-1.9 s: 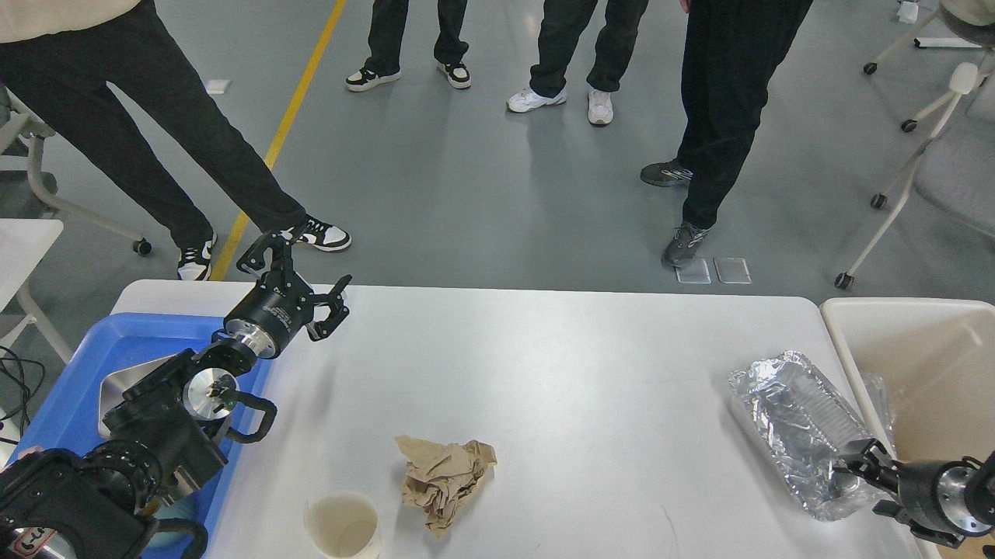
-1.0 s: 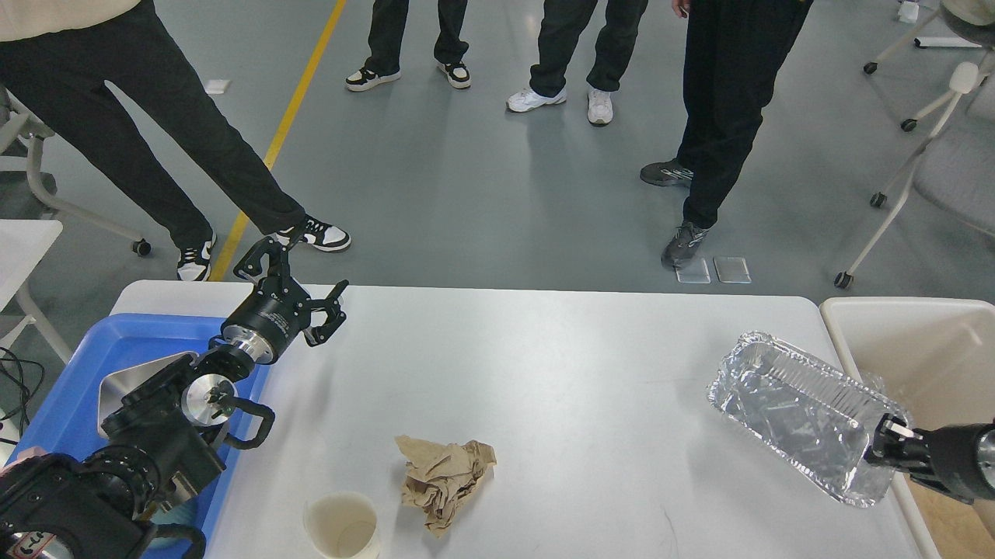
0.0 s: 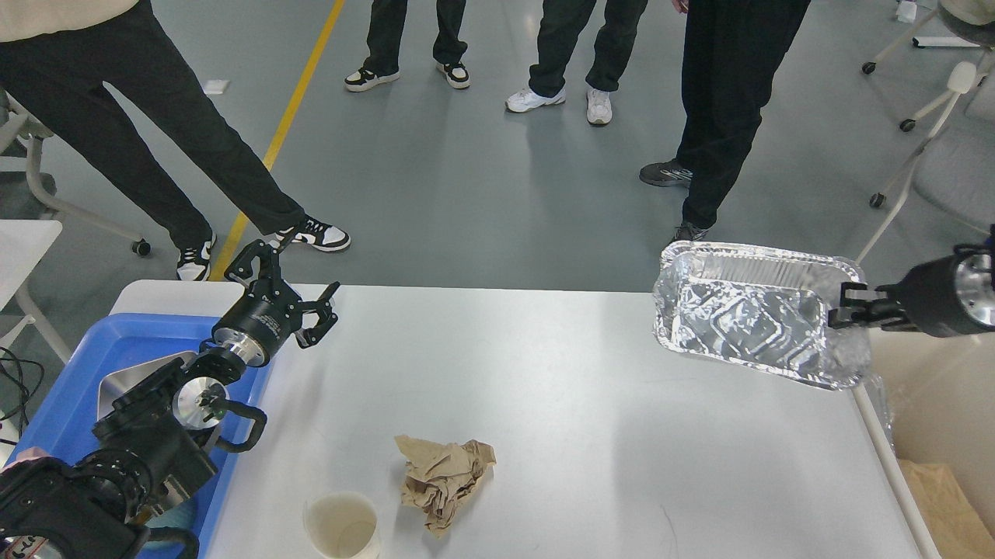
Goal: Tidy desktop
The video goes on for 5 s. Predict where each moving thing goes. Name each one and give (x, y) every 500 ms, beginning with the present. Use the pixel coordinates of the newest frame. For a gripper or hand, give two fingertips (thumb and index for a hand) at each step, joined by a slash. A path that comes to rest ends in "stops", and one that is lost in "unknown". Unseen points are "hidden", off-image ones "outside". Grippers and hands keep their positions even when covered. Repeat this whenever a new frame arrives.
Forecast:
aluminum foil tray: (762, 314) (629, 288) (542, 273) (508, 274) (531, 288) (581, 288) (585, 290) (582, 292) (575, 294) stops
robot's left gripper: (293, 238)/(333, 281) (263, 243)/(304, 286) (259, 243)/(301, 285) (245, 237)/(291, 277) (215, 233)/(264, 272) (214, 232)/(263, 271) (240, 229)/(279, 274) (246, 224)/(284, 270) (226, 213)/(242, 269) (200, 300)/(183, 361) (155, 287)/(127, 347)
robot's right gripper: (814, 309)/(814, 309) (674, 268)/(674, 268) (603, 268)/(603, 268) (562, 291)/(562, 291) (593, 311)/(593, 311) (649, 308)/(649, 308) (644, 310)/(644, 310) (643, 310)/(643, 310) (637, 312)/(637, 312) stops

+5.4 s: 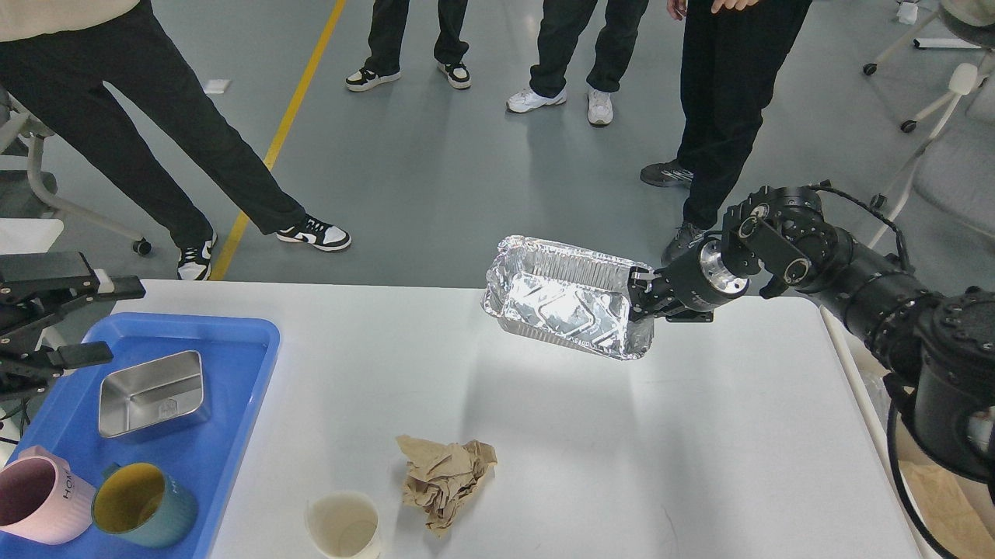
aluminum foil tray: (569, 297) (566, 291) (559, 288) (558, 292) (558, 295) (559, 297) (560, 296) (558, 293) (553, 289) stops
white paper cup: (344, 529) (344, 529) (344, 529) (344, 529) (344, 529) (347, 521) (399, 418) (501, 232) (544, 185) (551, 231) (562, 273)
human hand on the right: (714, 8)/(726, 8) (760, 38)/(767, 46) (782, 42)/(788, 51) (776, 41)/(782, 50) (771, 40)/(777, 49) (767, 40)/(774, 49) (768, 41)/(774, 50) (772, 40)/(778, 48) (754, 29)/(752, 42) (709, 15)/(704, 27) (689, 62)/(685, 72)
robot's left gripper: (144, 286)/(113, 346) (249, 455)/(186, 474) (290, 488)/(227, 488) (341, 495)/(286, 488) (347, 515)/(310, 505) (333, 519)/(333, 519) (375, 419)/(375, 419) (477, 228)/(476, 228) (540, 150)/(539, 150) (515, 245)/(514, 245) (540, 281)/(536, 282)
robot's right gripper: (629, 315)/(629, 315) (627, 310)/(627, 310) (620, 306)/(620, 306) (617, 310)/(617, 310) (618, 312)/(618, 312) (619, 314)/(619, 314) (619, 313)/(619, 313) (618, 311)/(618, 311) (612, 306)/(612, 306) stops

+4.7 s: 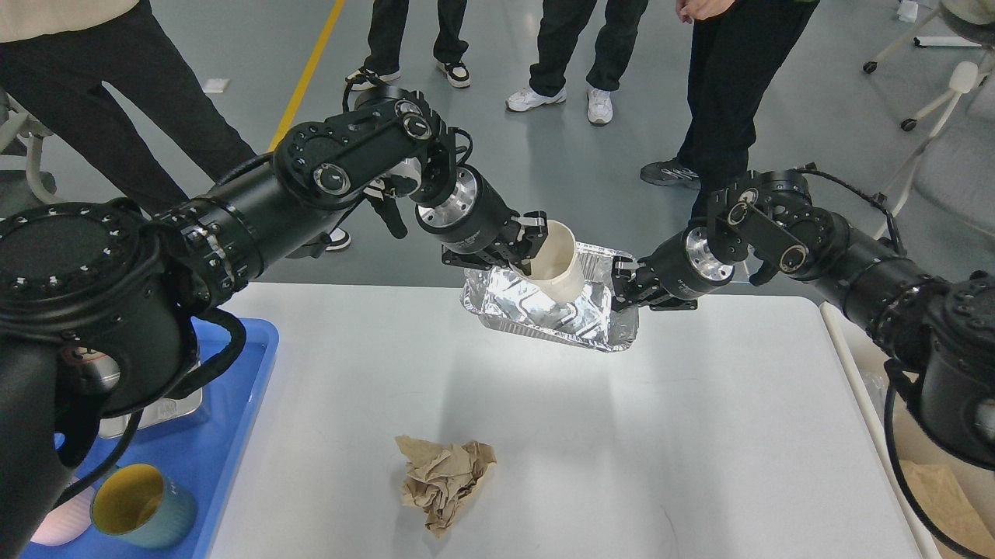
aluminum foil tray: (550, 289) (549, 290) (549, 294) (549, 296) (549, 298) (549, 295) (548, 296) (547, 298) (541, 301) stops
white paper cup: (552, 261) (569, 282) (579, 293) (580, 296) (580, 296) (595, 322) (596, 327) (594, 328) (589, 329) stops
human hand on the right: (687, 11)/(684, 20) (690, 97)/(686, 108) (683, 124)/(674, 137) (604, 126)/(583, 146) (571, 64)/(566, 37) (585, 153)/(573, 155) (591, 182)/(591, 199) (596, 208)/(600, 233) (577, 211)/(573, 232) (532, 121)/(518, 130) (547, 156)/(545, 169)
robot's left gripper: (524, 267)/(522, 268) (545, 285)/(538, 287) (574, 283)/(527, 299) (593, 259)/(533, 284) (623, 202)/(563, 236) (625, 145)/(572, 194) (630, 96)/(574, 149) (591, 107)/(524, 147) (283, 256)/(232, 284) (173, 266)/(138, 315) (193, 313)/(154, 361)
robot's right gripper: (611, 305)/(611, 305) (611, 305)/(611, 305) (610, 307)/(610, 307) (610, 310)/(610, 310) (610, 313)/(610, 313) (609, 312)/(609, 312) (609, 314)/(609, 314) (607, 317)/(607, 317) (602, 318)/(602, 318) stops

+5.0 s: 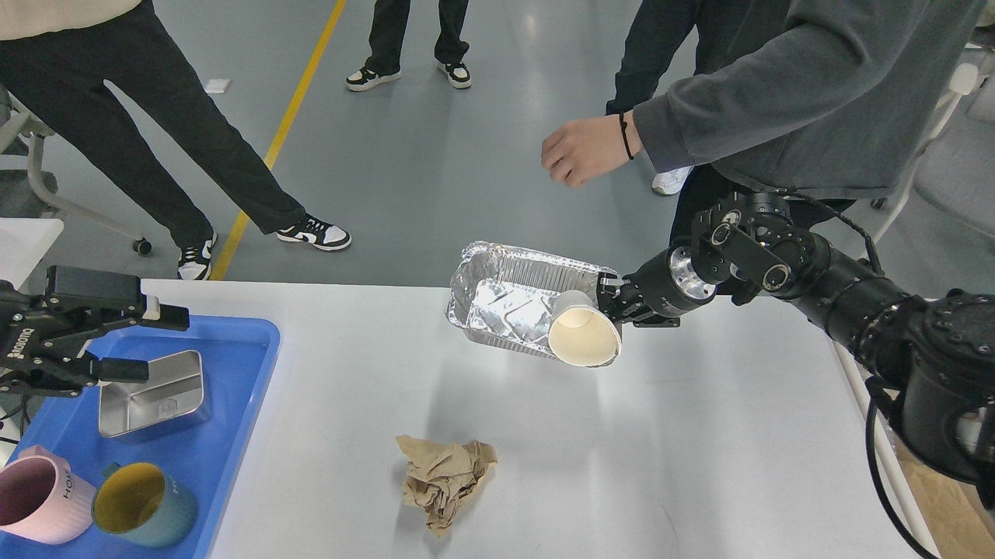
crumpled brown paper: (445, 480) (445, 480) (445, 480) (446, 481) (451, 484) (452, 480) (452, 406) (464, 322) (502, 245) (541, 169) (494, 145)
human hand on the right: (547, 157)/(546, 169) (462, 237)/(471, 268) (482, 238)/(483, 258) (522, 206)/(548, 232) (556, 269)/(559, 303) (556, 307)/(561, 334) (635, 231)/(646, 250) (799, 218)/(810, 228) (817, 192)/(819, 203) (835, 166)/(828, 177) (842, 152)/(833, 163)
robot's left gripper: (193, 314)/(154, 362) (351, 405)/(304, 431) (438, 450)/(388, 461) (464, 466)/(415, 473) (450, 482)/(437, 481) (442, 488)/(442, 488) (445, 413)/(445, 413) (458, 315)/(458, 315) (518, 246)/(518, 246) (571, 147)/(570, 147) (445, 108)/(444, 108)

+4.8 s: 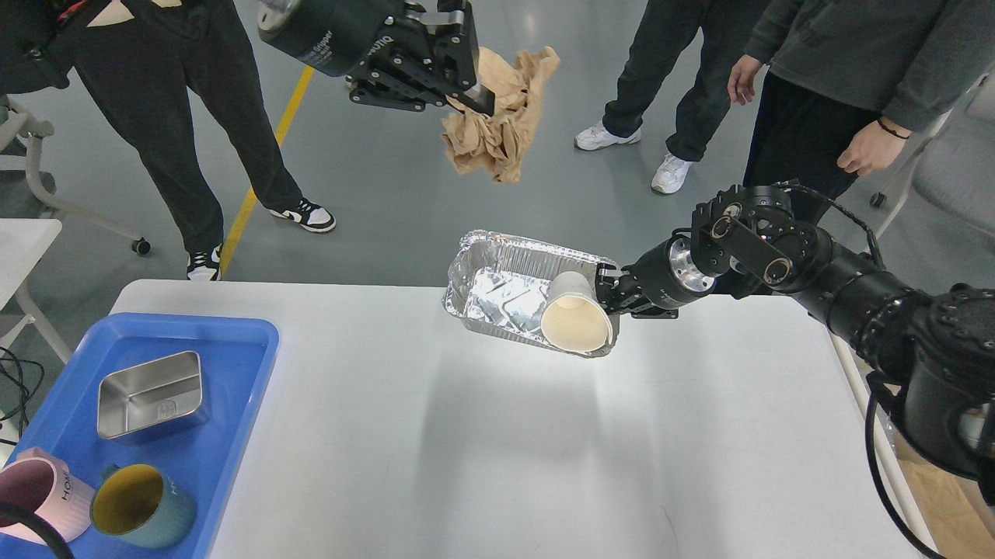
aluminum foil tray: (532, 293) (529, 295) (527, 300) (527, 301) (527, 303) (528, 300) (552, 281) (677, 278) (847, 304) (951, 353) (974, 384)
white paper cup: (575, 315) (573, 316) (574, 318) (574, 320) (575, 321) (576, 320) (596, 306) (713, 306) (876, 338) (970, 392) (974, 423)
crumpled brown paper: (497, 113) (489, 198) (491, 279) (500, 284) (509, 290) (517, 294) (542, 275) (669, 269) (842, 291) (943, 340) (962, 371)
human hand on the right: (847, 154)/(838, 165) (832, 150)/(825, 160) (816, 152)/(810, 161) (737, 148)/(722, 141) (656, 144)/(633, 121) (637, 105)/(632, 112) outside outside (891, 202)/(897, 238) (925, 223)/(947, 263) (941, 222)/(967, 258)
robot's left gripper: (488, 105)/(487, 106) (452, 179)/(451, 180) (485, 269)/(484, 270) (494, 277)/(480, 281) (513, 247)/(457, 269) (550, 179)/(502, 223) (361, 106)/(381, 171) (301, 126)/(344, 179) (305, 155)/(350, 203) (322, 156)/(368, 203) (320, 179)/(365, 224)
robot's right gripper: (593, 311)/(593, 311) (588, 313)/(588, 313) (590, 313)/(590, 313) (591, 314)/(591, 314) (591, 316)/(591, 316) (591, 315)/(591, 315) (599, 306)/(599, 306) (729, 306)/(729, 306) (927, 344)/(927, 344) outside outside

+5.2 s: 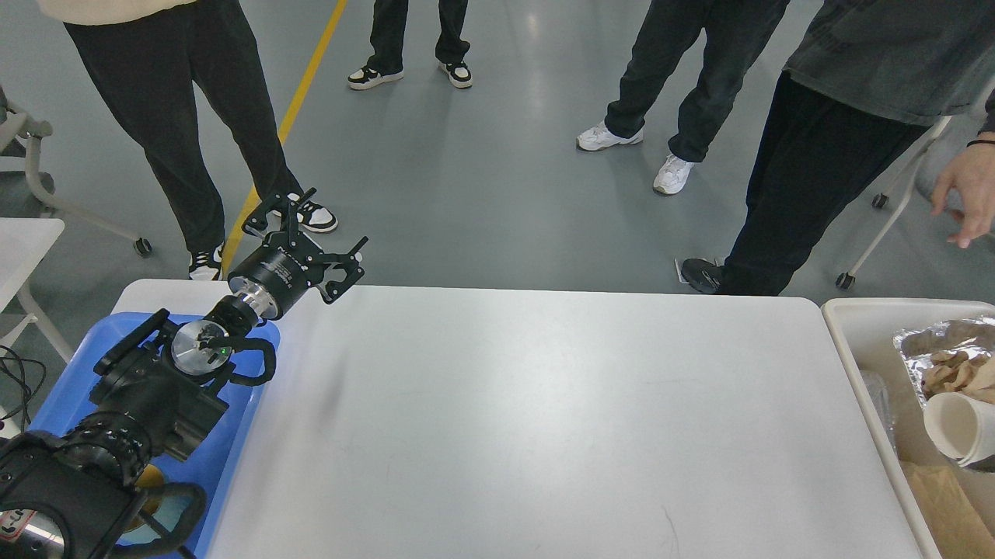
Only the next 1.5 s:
aluminum foil tray: (972, 390) (949, 474) (940, 499) (939, 498)
white paper cup: (964, 427) (924, 452) (906, 452) (903, 449)
human hand on the right: (936, 211)/(958, 244) (925, 197)/(926, 225) (927, 204)/(925, 222) (934, 217)/(933, 238)
human hand on the left: outside (864, 42)/(822, 64) (803, 87)/(782, 99) (780, 96)/(773, 104)
robot's right gripper: outside outside (985, 285)/(951, 340) (816, 191)/(765, 235)

